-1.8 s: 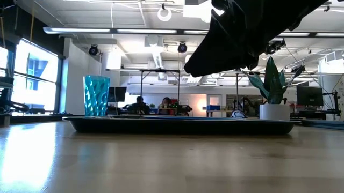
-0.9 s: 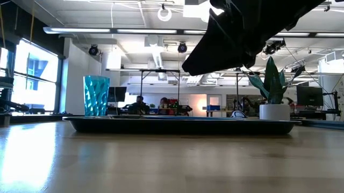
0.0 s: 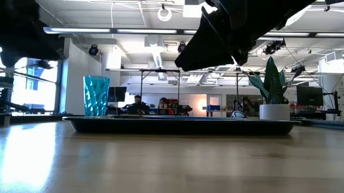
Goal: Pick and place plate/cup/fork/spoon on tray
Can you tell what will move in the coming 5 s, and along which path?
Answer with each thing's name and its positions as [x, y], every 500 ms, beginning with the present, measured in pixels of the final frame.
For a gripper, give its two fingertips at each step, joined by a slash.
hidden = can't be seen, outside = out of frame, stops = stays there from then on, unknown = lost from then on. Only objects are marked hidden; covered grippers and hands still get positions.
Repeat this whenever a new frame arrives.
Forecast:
orange-handled fork: [28, 66] [101, 59] [119, 99] [122, 111] [123, 118] stops
robot's left gripper: [59, 57]/[59, 56] [117, 37]/[117, 37] [136, 77]/[136, 77] [136, 109]/[136, 109] [131, 114]/[132, 114] [131, 114]/[132, 114] [134, 88]/[140, 86] [122, 41]/[127, 37] [113, 51]/[119, 50] [101, 62]/[107, 62] [92, 72]/[98, 73]
robot's right gripper: [177, 64]/[182, 68] [168, 60]/[172, 63] [167, 63]/[171, 65] [166, 65]/[170, 66] [166, 65]/[170, 67] [171, 64]/[175, 66] [174, 64]/[178, 66] [230, 44]/[233, 44] [220, 61]/[222, 60] [216, 53]/[216, 56] [227, 75]/[227, 77]

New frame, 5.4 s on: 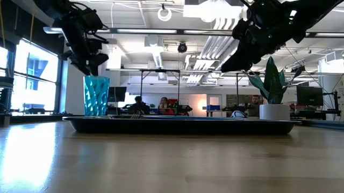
teal textured cup: [96, 96] [96, 96] [99, 96] [135, 72] [169, 59] [202, 60] [206, 63] [206, 64] [205, 65] [213, 68] [219, 74]
robot's left gripper: [90, 76]/[97, 77] [91, 82]/[100, 84] [98, 90]/[100, 90] [133, 68]/[133, 68] [164, 57]/[164, 57] [192, 59]/[192, 59] [198, 62]/[198, 62] [196, 68]/[197, 68] [199, 65]/[199, 65] [200, 62]/[201, 62] [200, 53]/[203, 50]
robot's right gripper: [222, 69]/[221, 71] [219, 66]/[219, 68] [219, 69]/[219, 70] [217, 54]/[219, 56] [222, 49]/[223, 53] [216, 56]/[220, 54] [206, 64]/[207, 61] [198, 72]/[201, 71] [196, 68]/[199, 71] [195, 66]/[197, 70] [218, 75]/[229, 76]

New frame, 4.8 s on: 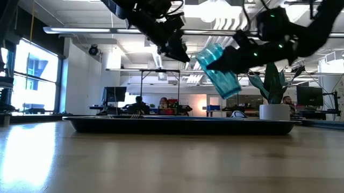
teal textured cup: [219, 70] [218, 79] [218, 88] [217, 96] [216, 96] [218, 95] [219, 94] [218, 93] [216, 91] [219, 94] [223, 96]
blue plate: [192, 118] [191, 118] [190, 118] [189, 118] [184, 118] stops
robot's left gripper: [187, 62]/[189, 61] [207, 81]/[209, 79] [186, 113]/[188, 112] [168, 126]/[170, 125] [164, 123]/[166, 122] [165, 122]/[167, 122] [168, 119]/[171, 119] [168, 112]/[170, 113] [170, 85]/[172, 85] [167, 86]/[170, 86] [169, 84]/[173, 83]
robot's right gripper: [205, 68]/[213, 71] [217, 76]/[228, 77] [210, 83]/[224, 84] [202, 94]/[218, 94] [202, 95]/[218, 96] [202, 96]/[220, 93] [201, 97]/[220, 95] [201, 94]/[219, 90] [202, 88]/[220, 85] [204, 92]/[223, 91] [210, 97]/[227, 98]

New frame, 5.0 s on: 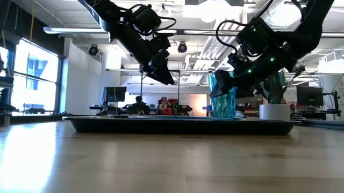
robot's left gripper: [169, 84]/[173, 83] [168, 84]/[174, 84] [164, 87]/[170, 87] [158, 89]/[165, 91] [160, 66]/[167, 64] [144, 36]/[145, 34] [125, 29]/[125, 29] [109, 29]/[109, 29] [94, 7]/[94, 7] [93, 25]/[93, 25] [94, 36]/[94, 36]
robot's right gripper: [210, 97]/[227, 98] [208, 97]/[225, 99] [215, 90]/[230, 93] [228, 91]/[243, 94] [230, 46]/[236, 60] [237, 17]/[237, 18] outside outside outside [302, 4]/[302, 4] [291, 19]/[291, 19]

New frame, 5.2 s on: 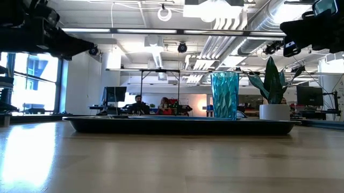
robot's left gripper: [94, 45]/[94, 45] [95, 53]/[95, 53] [96, 50]/[96, 50] [96, 56]/[96, 56] stops
robot's right gripper: [282, 26]/[282, 26] [277, 46]/[277, 46] stops

